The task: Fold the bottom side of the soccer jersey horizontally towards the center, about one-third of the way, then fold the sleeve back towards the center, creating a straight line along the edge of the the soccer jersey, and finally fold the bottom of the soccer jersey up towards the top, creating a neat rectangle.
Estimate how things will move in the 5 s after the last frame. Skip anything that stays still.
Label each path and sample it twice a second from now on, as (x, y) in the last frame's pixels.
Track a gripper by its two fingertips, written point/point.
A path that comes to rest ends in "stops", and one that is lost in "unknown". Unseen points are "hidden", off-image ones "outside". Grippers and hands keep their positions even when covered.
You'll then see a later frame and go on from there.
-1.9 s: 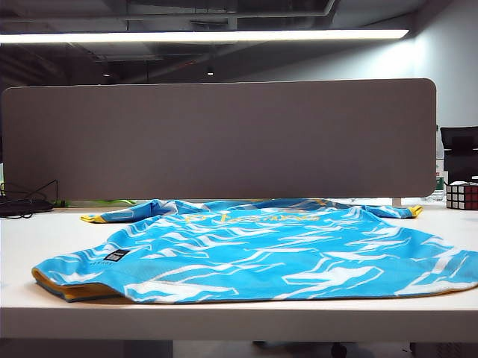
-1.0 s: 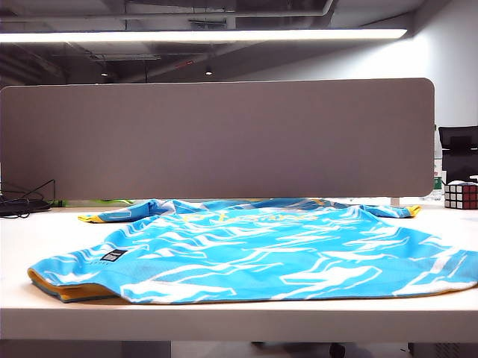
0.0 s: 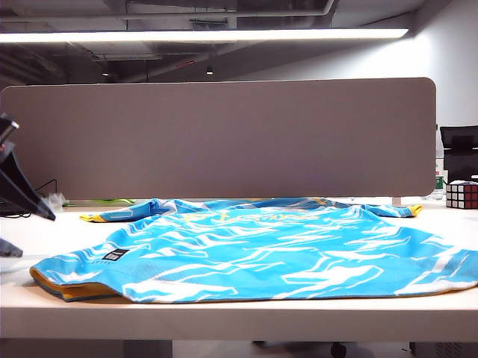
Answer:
blue soccer jersey: (263, 254) (263, 254) (265, 253) (265, 253) (263, 255) (247, 249) (244, 191) (249, 201) (254, 238) stops
robot's left gripper: (21, 256)/(52, 221) (48, 275)/(87, 233) (86, 287)/(120, 246) (80, 297)/(110, 262) (85, 292)/(87, 291) (22, 247)/(27, 243) outside (96, 135)/(99, 132) (82, 169)/(103, 150) outside/(40, 183) (2, 238)/(41, 215)
robot's right gripper: outside outside (459, 241)/outside (441, 246)/outside (446, 270)/(459, 279) outside outside (410, 123)/(412, 125) (384, 121)/(421, 140) (453, 177)/outside (454, 215)/outside

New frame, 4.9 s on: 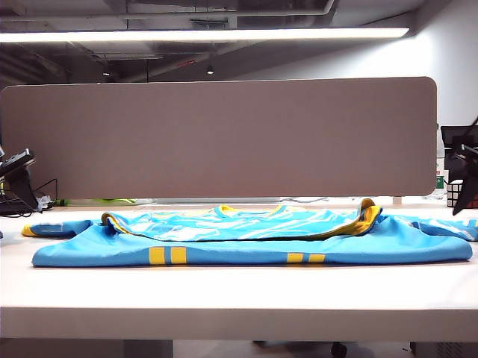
robot's left gripper: (0, 237)/(40, 213) (25, 237)/(60, 216) (57, 235)/(65, 230) (70, 220)/(73, 218) (126, 149)/(128, 147) (170, 181)/(172, 178) (142, 212)/(168, 172) (52, 161)/(88, 121) outside/(50, 214) (34, 267)/(82, 220) (56, 273)/(84, 250)
robot's right gripper: (455, 214)/outside (437, 217)/outside (442, 225)/(463, 234) (451, 228)/(453, 229) (371, 161)/(373, 162) (334, 220)/(336, 221) (309, 175)/(339, 186) (408, 116)/(443, 130) (455, 220)/outside (435, 238)/(475, 269) (404, 236)/(441, 266)

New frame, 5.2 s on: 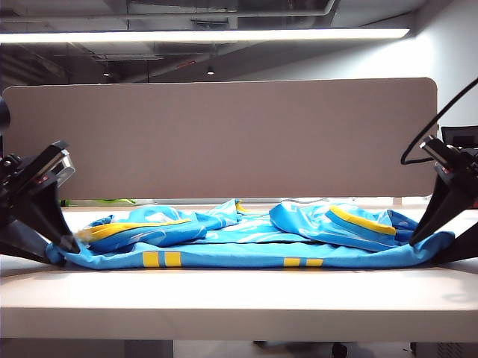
blue soccer jersey: (252, 239) (249, 233) (242, 216) (241, 196) (256, 196) (259, 214) (262, 226) stops
robot's left gripper: (58, 274)/(74, 260) (63, 270)/(65, 269) (28, 222)/(32, 218) outside (87, 136)/(90, 134) (146, 166)/(149, 165) (120, 176)/(141, 167) (90, 83)/(99, 78) (3, 60)/(6, 58) outside outside
robot's right gripper: (415, 246)/(440, 266) (432, 258)/(434, 259) (455, 202)/(458, 204) outside (441, 124)/(444, 126) (383, 167)/(385, 169) (372, 134)/(397, 155) (414, 71)/(416, 72) outside outside outside

